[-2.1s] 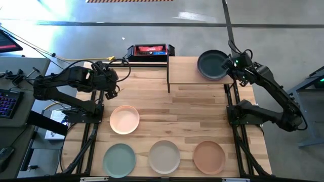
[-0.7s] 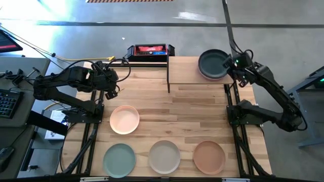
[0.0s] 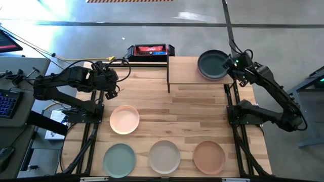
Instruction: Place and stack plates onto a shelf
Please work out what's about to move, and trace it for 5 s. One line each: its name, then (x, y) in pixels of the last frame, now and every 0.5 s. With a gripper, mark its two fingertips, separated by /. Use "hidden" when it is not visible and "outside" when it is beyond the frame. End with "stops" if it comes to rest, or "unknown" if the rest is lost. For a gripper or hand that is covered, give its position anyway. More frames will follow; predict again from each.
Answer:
robot's left gripper: (113, 75)/(115, 80) (113, 75)/(115, 80) (113, 75)/(115, 80) (113, 75)/(115, 80) (113, 75)/(115, 80) (113, 75)/(115, 80) (119, 74)/(121, 78) (125, 71)/(127, 75) (126, 73)/(128, 78) stops
robot's right gripper: (227, 72)/(227, 72) (227, 70)/(229, 72) (229, 69)/(232, 71) (216, 80)/(218, 80) (214, 94)/(214, 93) (211, 105)/(212, 104) (209, 119)/(210, 117) (208, 130)/(209, 126) (206, 142)/(206, 138) (205, 147)/(204, 143) (204, 145)/(203, 141)

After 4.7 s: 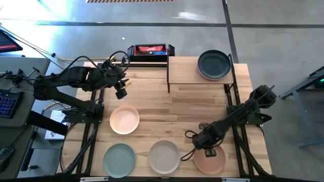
terracotta plate: (209, 157) (208, 159) (207, 161) (205, 161) (198, 151) (188, 133) (179, 105) (181, 73) (185, 64) (185, 65) (185, 67)
robot's right gripper: (204, 146)/(203, 142) (204, 145)/(203, 141) (204, 144)/(204, 143) (206, 146)/(206, 146) (204, 137)/(204, 137) (198, 122)/(198, 122) (191, 98)/(191, 98) (196, 64)/(196, 64) (199, 60)/(199, 60) (198, 61)/(198, 61) (196, 62)/(196, 62)

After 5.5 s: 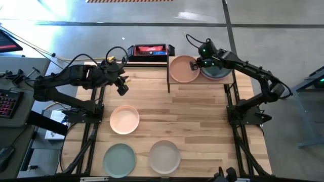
light pink plate: (125, 120) (125, 120) (125, 120) (125, 120) (125, 120) (125, 120) (125, 120) (125, 120) (125, 120) (128, 119) (131, 119)
robot's left gripper: (125, 72)/(128, 76) (125, 71)/(128, 74) (125, 71)/(127, 75) (125, 71)/(127, 75) (123, 78)/(126, 82) (123, 99)/(126, 102) (128, 111)/(130, 114) (131, 121)/(133, 124) (134, 127)/(136, 130) (133, 129)/(135, 132) (135, 131)/(135, 132)
robot's right gripper: (197, 62)/(197, 62) (197, 59)/(197, 59) (194, 62)/(194, 62) (194, 63)/(196, 62) (186, 69)/(187, 68) (180, 89)/(182, 87) (179, 97)/(181, 96) stops

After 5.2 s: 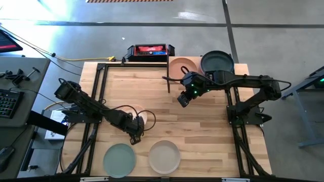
light pink plate: (132, 118) (142, 114) (152, 109) (156, 107) (156, 105) (157, 104) (158, 105) (159, 105) (165, 93) (171, 79) (179, 66)
robot's left gripper: (137, 132)/(137, 132) (139, 127)/(139, 127) (146, 122)/(146, 122) (147, 119)/(147, 119) (148, 118)/(148, 118) (149, 118)/(149, 118) (150, 118)/(149, 120) (149, 118)/(149, 122) (152, 111)/(152, 116) (149, 94)/(149, 99) (147, 81)/(148, 86)
robot's right gripper: (179, 99)/(181, 97) (179, 95)/(181, 93) (177, 96)/(179, 95) (173, 98)/(175, 97) (171, 100)/(173, 99) (171, 100)/(171, 99) (171, 99)/(171, 99) (173, 99)/(173, 99) (176, 91)/(176, 91) (184, 74)/(184, 74) (192, 62)/(192, 62)

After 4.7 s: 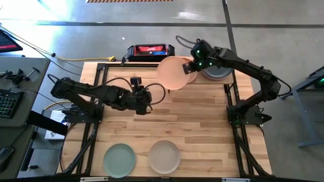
light pink plate: (174, 73) (182, 61) (184, 65) (184, 66) (184, 67) stops
robot's left gripper: (148, 89)/(149, 93) (146, 77)/(147, 81) (144, 71)/(145, 76) stops
robot's right gripper: (187, 69)/(187, 69) (195, 59)/(195, 59) (197, 62)/(197, 62) (197, 63)/(197, 63) (197, 63)/(197, 63) (195, 62)/(197, 62) (189, 71)/(191, 71) (186, 83)/(187, 82) (187, 84)/(189, 83) (187, 83)/(189, 82) (185, 81)/(187, 81)

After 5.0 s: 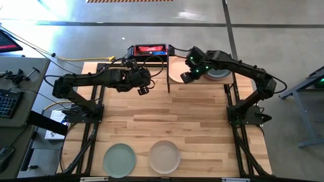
robot's left gripper: (143, 70)/(145, 75) (143, 70)/(145, 75) (143, 70)/(145, 75) (143, 70)/(145, 75) (139, 80)/(141, 84) (129, 103)/(131, 106) (122, 119)/(124, 123) (123, 130)/(124, 134) stops
robot's right gripper: (185, 81)/(187, 81) (178, 87)/(179, 86) (179, 83)/(181, 82) (183, 80)/(185, 79) (179, 91)/(180, 89) (178, 105)/(179, 104) (179, 117)/(181, 115) (174, 130)/(176, 128) (171, 137)/(172, 135) (171, 143)/(172, 141) (172, 145)/(173, 142)

